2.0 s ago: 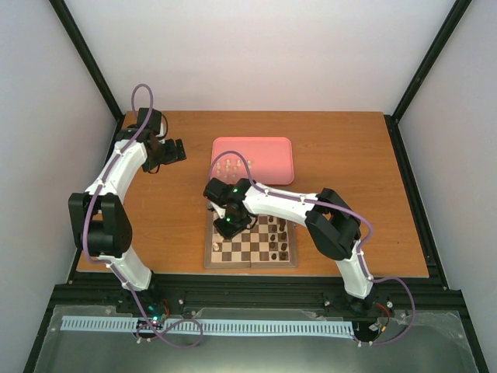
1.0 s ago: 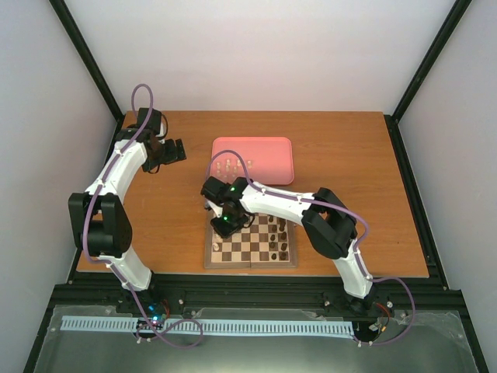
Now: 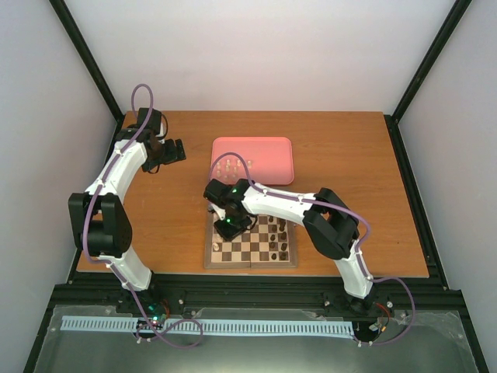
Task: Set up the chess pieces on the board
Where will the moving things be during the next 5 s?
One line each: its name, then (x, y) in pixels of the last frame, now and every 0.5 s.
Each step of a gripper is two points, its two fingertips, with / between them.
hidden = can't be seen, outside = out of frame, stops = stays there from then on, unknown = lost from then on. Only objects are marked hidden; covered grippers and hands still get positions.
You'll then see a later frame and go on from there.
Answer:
robot's right gripper: (226, 239)/(231, 236) (225, 241)/(230, 238) (222, 239)/(227, 236) (224, 238)/(229, 235) (232, 213)/(241, 208) (240, 160)/(252, 156) (244, 159)/(255, 156) (244, 166)/(254, 163) (246, 164)/(252, 162) (248, 163)/(251, 162) (245, 144)/(248, 142)

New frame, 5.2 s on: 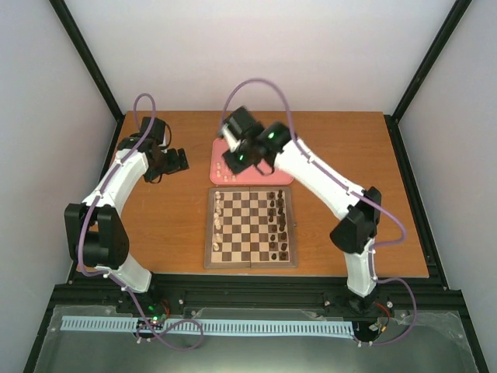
robot's left gripper: (159, 176)/(185, 166) (163, 180)/(188, 170) (164, 184)/(189, 174) (164, 181)/(189, 171) (164, 181)/(189, 172) (164, 181)/(189, 172) (165, 182)/(190, 173) (165, 183)/(190, 174) (164, 178)/(189, 169) (163, 177)/(189, 169) (167, 182)/(193, 174)
robot's right gripper: (232, 163)/(234, 161) (226, 228)/(228, 226) (212, 252)/(214, 249) (212, 258)/(214, 255) (212, 257)/(214, 254) (213, 254)/(215, 252) (211, 257)/(216, 251) (212, 256)/(219, 245) (209, 197)/(223, 187) (230, 160)/(239, 157) (233, 158)/(242, 155)

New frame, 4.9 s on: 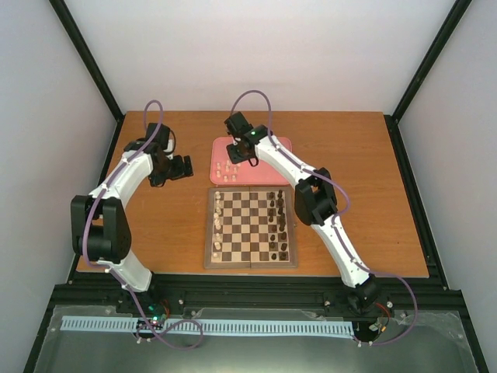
white chess pawn: (238, 162) hidden hidden hidden hidden hidden hidden hidden hidden hidden (229, 195)
robot's right gripper: (234, 157)/(243, 154) (233, 161)/(242, 159) (238, 161)/(242, 160) (240, 159)/(242, 158) (236, 153)/(238, 152) (229, 192)/(231, 191) (226, 194)/(228, 193) (224, 192)/(226, 191) (226, 193)/(228, 192) (225, 194)/(230, 192) (222, 194)/(233, 188)

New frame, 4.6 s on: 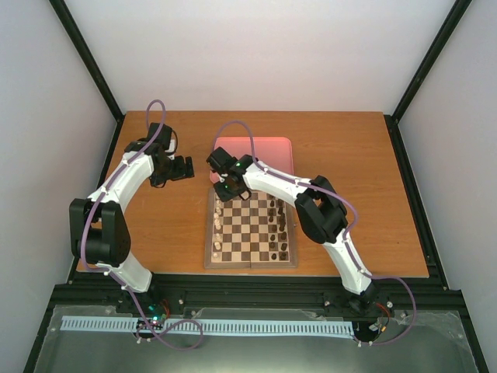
robot's right gripper: (224, 195)/(231, 191) (221, 189)/(233, 183) (230, 156)/(239, 153) (231, 167)/(240, 164) (232, 172)/(240, 169) (233, 169)/(238, 168) (235, 166)/(237, 165) (240, 158)/(242, 158) (231, 198)/(233, 197) (225, 201)/(227, 200) (224, 204)/(226, 203)

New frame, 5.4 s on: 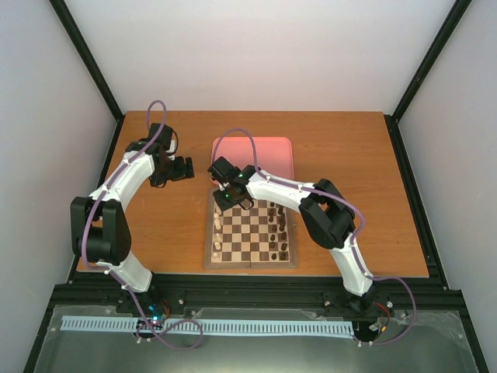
robot's right gripper: (224, 202)/(226, 201) (224, 201)/(226, 200) (224, 201)/(228, 199) (224, 202)/(231, 199) (226, 197)/(235, 192) (226, 153)/(236, 150) (232, 173)/(240, 170) (230, 177)/(238, 175) (231, 178)/(236, 176) (233, 176)/(235, 176) (234, 158)/(236, 157)

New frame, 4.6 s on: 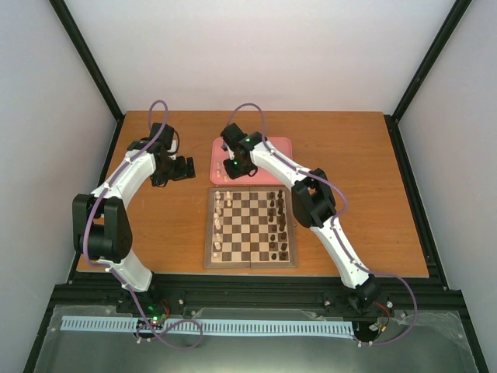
robot's right gripper: (234, 175)/(236, 174) (235, 167)/(237, 166) (236, 210)/(237, 209) (227, 208)/(229, 207) (223, 208)/(225, 207) (225, 210)/(227, 209) (224, 210)/(228, 208) (224, 210)/(232, 205) (223, 177)/(234, 173) (223, 177)/(233, 173) (221, 182)/(230, 178)

